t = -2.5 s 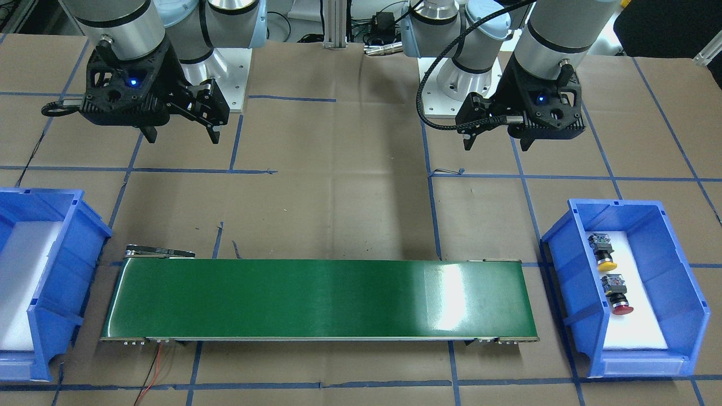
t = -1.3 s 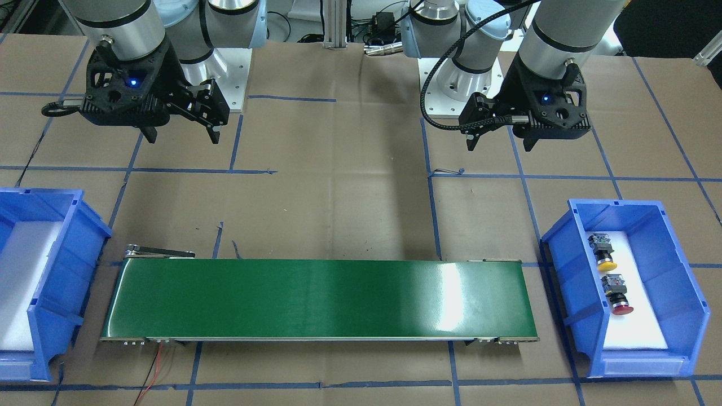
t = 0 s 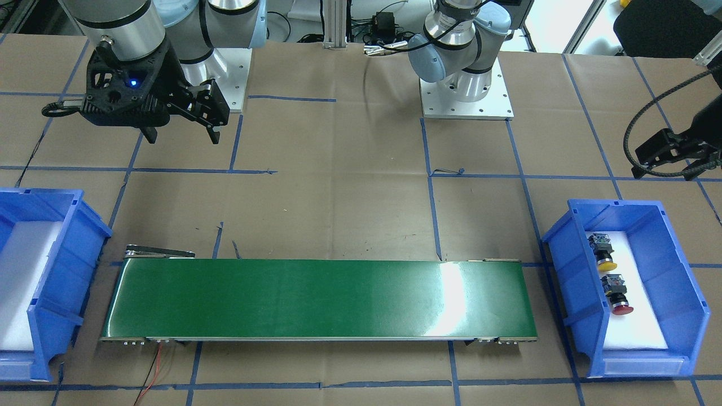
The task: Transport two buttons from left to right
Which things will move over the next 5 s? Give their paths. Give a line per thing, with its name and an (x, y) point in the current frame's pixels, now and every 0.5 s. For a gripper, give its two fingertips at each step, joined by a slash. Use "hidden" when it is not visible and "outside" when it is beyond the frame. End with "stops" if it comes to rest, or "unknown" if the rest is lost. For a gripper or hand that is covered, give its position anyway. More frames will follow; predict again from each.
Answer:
yellow push button: (602, 251) (602, 251) (602, 251) (602, 251) (602, 251) (602, 251) (615, 249) (630, 246) (634, 246) (620, 253) (592, 265)
robot's left gripper: (682, 177)/(636, 175) (685, 209)/(642, 207) (661, 234)/(621, 232) (634, 241)/(595, 240) (622, 245)/(585, 244) (620, 250)/(586, 249) (614, 253)/(597, 253) (629, 251)/(610, 251) (666, 231)/(645, 231) (654, 241)/(631, 240) (578, 269)/(556, 269)

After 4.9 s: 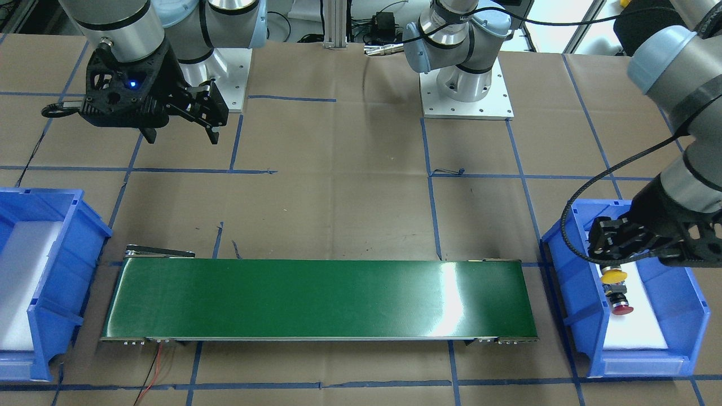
yellow push button: (609, 259) (512, 289) (467, 304) (457, 303) (445, 302) (433, 302) (422, 301) (412, 301) (399, 302) (386, 302) (374, 302)
robot's left gripper: (593, 265)/(570, 264) (505, 289)/(484, 289) (476, 298)/(456, 298) (493, 296)/(450, 298) (514, 287)/(466, 291) (562, 279)/(509, 283) (641, 279)/(588, 279) (696, 268)/(647, 265) (691, 272)/(644, 269) (666, 282)/(622, 280) (650, 288)/(608, 286)

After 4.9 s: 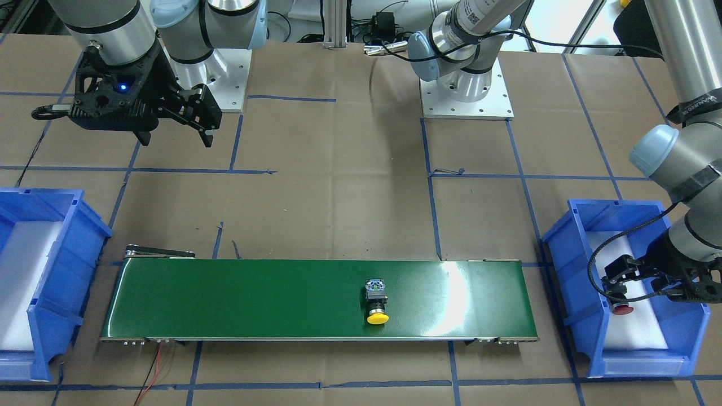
yellow push button: (376, 302) (364, 302) (352, 301) (341, 301) (330, 301) (319, 301) (309, 301) (297, 301) (285, 301) (274, 301) (262, 301)
red push button: (617, 294) (617, 294) (621, 293) (633, 289) (640, 285) (630, 277) (619, 270) (573, 275) (524, 281) (502, 288) (496, 296)
robot's left gripper: (652, 287)/(610, 285) (643, 293)/(603, 292) (639, 295)/(602, 294) (631, 297)/(613, 297) (653, 282)/(634, 281) (680, 259)/(660, 257) (627, 270)/(606, 268) (556, 271)/(535, 270) (517, 273)/(497, 272) (507, 291)/(488, 290) (505, 302)/(486, 301)
robot's right gripper: (209, 144)/(153, 143) (209, 144)/(153, 143) (209, 144)/(153, 143) (209, 144)/(153, 143) (209, 144)/(152, 143) (207, 147)/(151, 145) (195, 170)/(140, 167) (187, 211)/(132, 206) (186, 219)/(131, 214) (190, 224)/(136, 218) (200, 226)/(149, 220)

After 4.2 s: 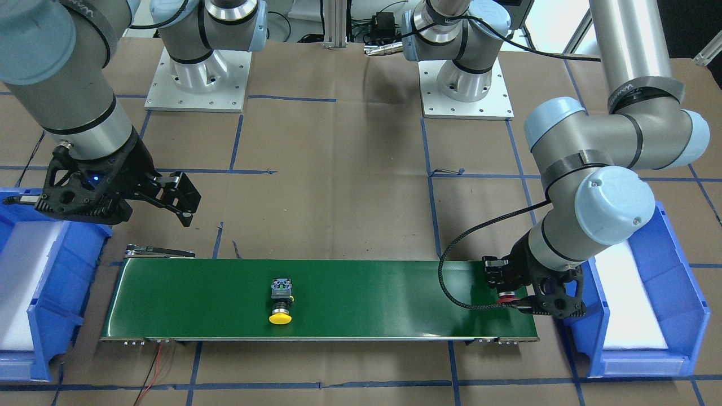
yellow push button: (281, 301) (269, 301) (258, 301) (246, 301) (236, 301) (225, 301) (215, 301) (154, 290) (121, 284) hidden (8, 241)
red push button: (505, 283) (499, 291) (493, 299) (485, 303) (475, 303) (464, 303) (454, 303) (445, 303) (436, 302) (425, 302) (414, 303)
robot's left gripper: (512, 282)/(493, 281) (506, 297)/(487, 296) (509, 304)/(487, 303) (532, 299)/(485, 299) (546, 254)/(495, 252) (543, 185)/(490, 182) (529, 153)/(476, 149) (529, 150)/(477, 147) stops
robot's right gripper: (188, 222)/(133, 216) (192, 224)/(139, 218) (207, 231)/(157, 226) (213, 269)/(164, 264) (229, 297)/(182, 293) (240, 301)/(195, 298) (237, 303)/(201, 301) (188, 303)/(165, 302) (34, 252)/(8, 250) outside (23, 240)/(3, 239)

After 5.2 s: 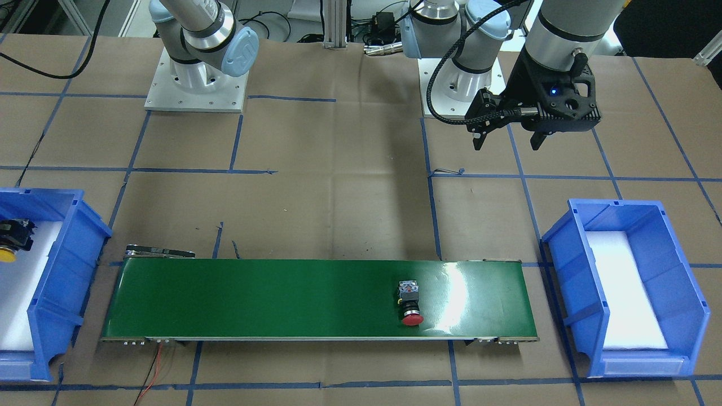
yellow push button: (8, 241) (20, 242) (31, 243) (42, 244) stops
red push button: (410, 303) (398, 303) (386, 303) (374, 303) (363, 303) (352, 303) (341, 303) (330, 303) (317, 303) (304, 303) (292, 303)
robot's right gripper: (33, 248)/(14, 247) (52, 254)/(34, 254) (61, 249)/(43, 249) (59, 247)/(19, 247) (30, 231)/outside (13, 219)/outside (94, 212)/(31, 201) (153, 206)/(91, 196) (176, 203)/(114, 194) (180, 204)/(119, 196) (183, 207)/(122, 199)

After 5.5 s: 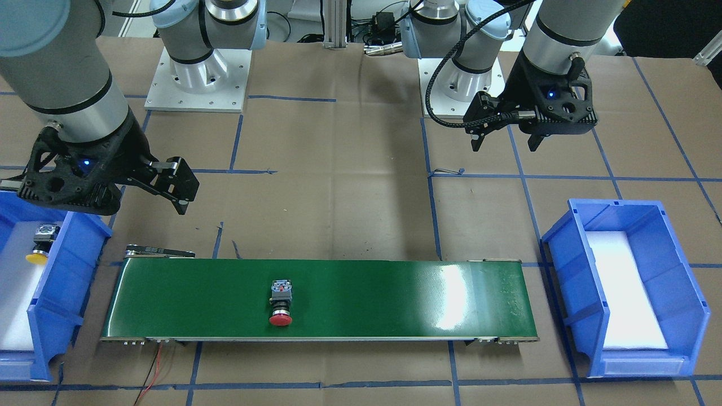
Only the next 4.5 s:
red push button: (281, 303) (268, 303) (255, 303) (242, 303) (230, 303) (218, 304) (206, 304) (188, 304) (69, 289) (0, 281)
robot's right gripper: (184, 209)/(123, 202) (192, 227)/(135, 220) (201, 261)/(148, 255) (227, 279)/(179, 276) (237, 287)/(192, 285) (238, 297)/(194, 294) (228, 301)/(188, 300) (203, 302)/(181, 302) (100, 286)/(74, 285) outside

